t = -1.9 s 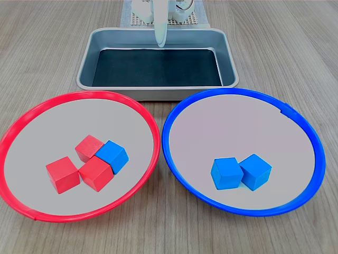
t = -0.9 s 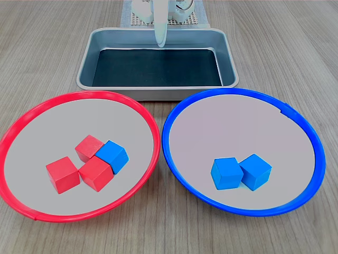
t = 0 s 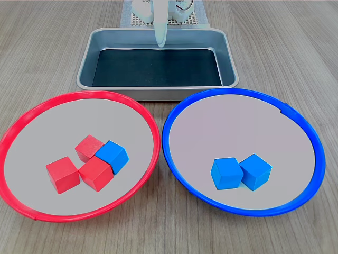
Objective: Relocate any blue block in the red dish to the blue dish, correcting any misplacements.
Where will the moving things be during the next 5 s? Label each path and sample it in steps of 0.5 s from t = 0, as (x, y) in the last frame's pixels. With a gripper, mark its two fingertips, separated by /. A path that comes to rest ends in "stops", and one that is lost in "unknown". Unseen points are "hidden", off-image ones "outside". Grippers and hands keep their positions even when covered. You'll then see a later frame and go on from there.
red cube: (90, 149) (90, 149) (90, 149) (90, 149) (90, 149) (90, 149) (90, 149) (90, 149) (89, 150) (89, 150) (82, 154)
white robot gripper: (161, 47)/(161, 43) (161, 45)/(161, 42) (162, 39)/(161, 34) outside (77, 87)/(83, 87) (84, 113)/(96, 118) (100, 130)/(124, 148) (109, 137)/(136, 156) (110, 140)/(135, 161) (106, 142)/(130, 167) (101, 143)/(118, 167)

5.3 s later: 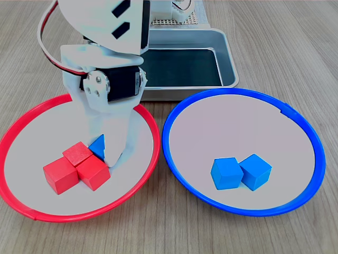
blue cube: (104, 150) (108, 151) (136, 113) (193, 86) (220, 103) (227, 122) (228, 139) (230, 147) (231, 151) stops
white robot gripper: (98, 143)/(110, 166) (102, 144)/(114, 168) (128, 113)/(142, 130) (185, 90)/(196, 103) (215, 104)/(218, 119) (224, 121)/(224, 138) (227, 135)/(222, 154) (229, 136)/(220, 156) (199, 99)/(198, 106) (166, 52)/(167, 49) (156, 32)/(153, 27)

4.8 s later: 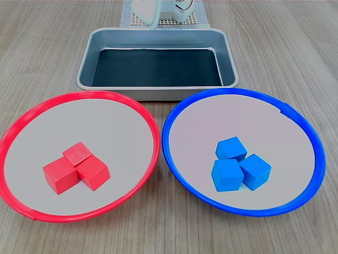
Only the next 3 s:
white robot gripper: (153, 29)/(150, 24) (161, 35)/(158, 32) (160, 46)/(159, 42) stops

